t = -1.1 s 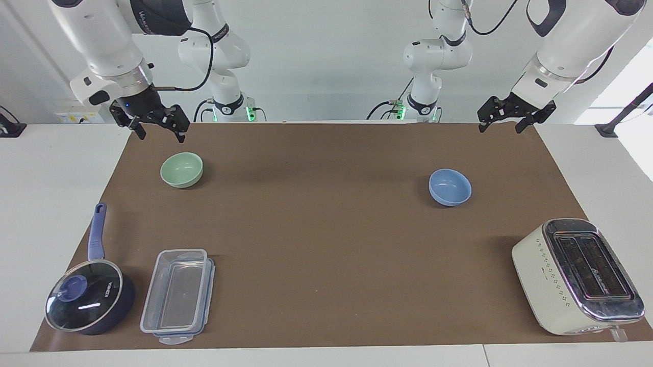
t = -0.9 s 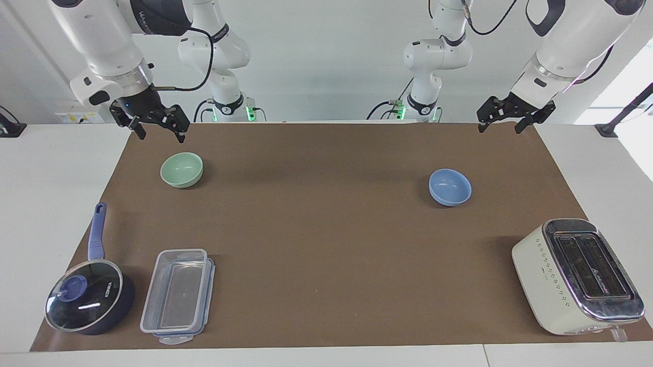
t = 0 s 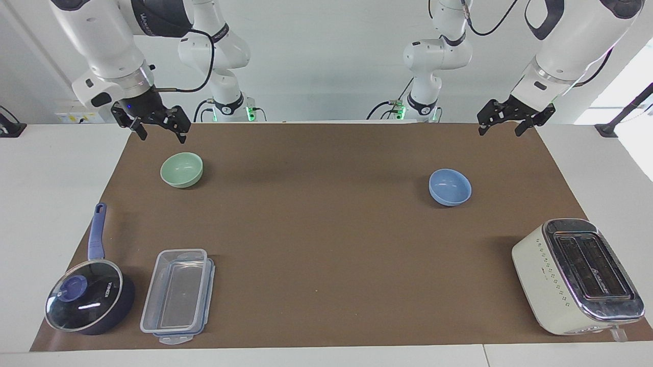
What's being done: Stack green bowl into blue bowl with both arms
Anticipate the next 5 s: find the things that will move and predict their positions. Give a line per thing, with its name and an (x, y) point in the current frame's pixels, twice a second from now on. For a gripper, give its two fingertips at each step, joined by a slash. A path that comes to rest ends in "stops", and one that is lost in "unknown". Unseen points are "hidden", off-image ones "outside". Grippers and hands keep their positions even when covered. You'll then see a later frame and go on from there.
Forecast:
green bowl: (182, 170) (182, 170) (182, 170) (182, 170) (182, 170) (182, 170) (179, 169) (182, 166) (203, 161) (251, 159) (299, 162)
blue bowl: (450, 188) (450, 188) (450, 188) (449, 188) (447, 187) (438, 184) (374, 182) (322, 180) (322, 185) stops
robot's left gripper: (483, 132)/(517, 133) (472, 158)/(501, 157) (456, 181)/(483, 182) (453, 185)/(475, 189) (459, 188)/(465, 189) (464, 188)/(465, 188) (382, 182)/(383, 182) (335, 183)/(336, 183) (332, 186)/(341, 185) (394, 171)/(422, 168) (481, 155)/(511, 154)
robot's right gripper: (146, 137)/(182, 141) (146, 149)/(179, 153) (139, 159)/(169, 160) (141, 165)/(169, 164) (150, 171)/(174, 170) (163, 172)/(166, 172) (160, 169)/(161, 169) (153, 167)/(154, 167) (173, 161)/(175, 161) (230, 156)/(232, 156) (277, 163)/(278, 163)

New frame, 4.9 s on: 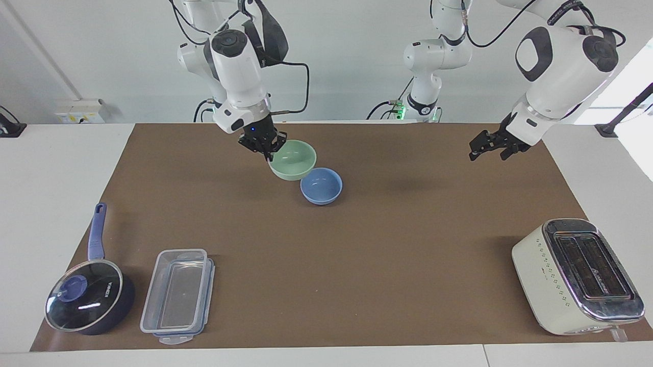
green bowl: (292, 160) (323, 168) (322, 173) (321, 174) (321, 177) stops
robot's left gripper: (473, 158)/(502, 158) (492, 139)/(525, 138) (490, 137)/(524, 136) (491, 143)/(525, 143) (491, 142)/(525, 142) (493, 138)/(528, 137) stops
robot's right gripper: (269, 160)/(270, 160) (303, 171)/(304, 171) (301, 176)/(303, 176) (301, 177)/(302, 177) (301, 177)/(302, 177) (292, 176)/(310, 174) (239, 166)/(268, 164) (190, 167)/(220, 169) (165, 165)/(196, 169) (155, 157)/(189, 161) (145, 149)/(180, 154)

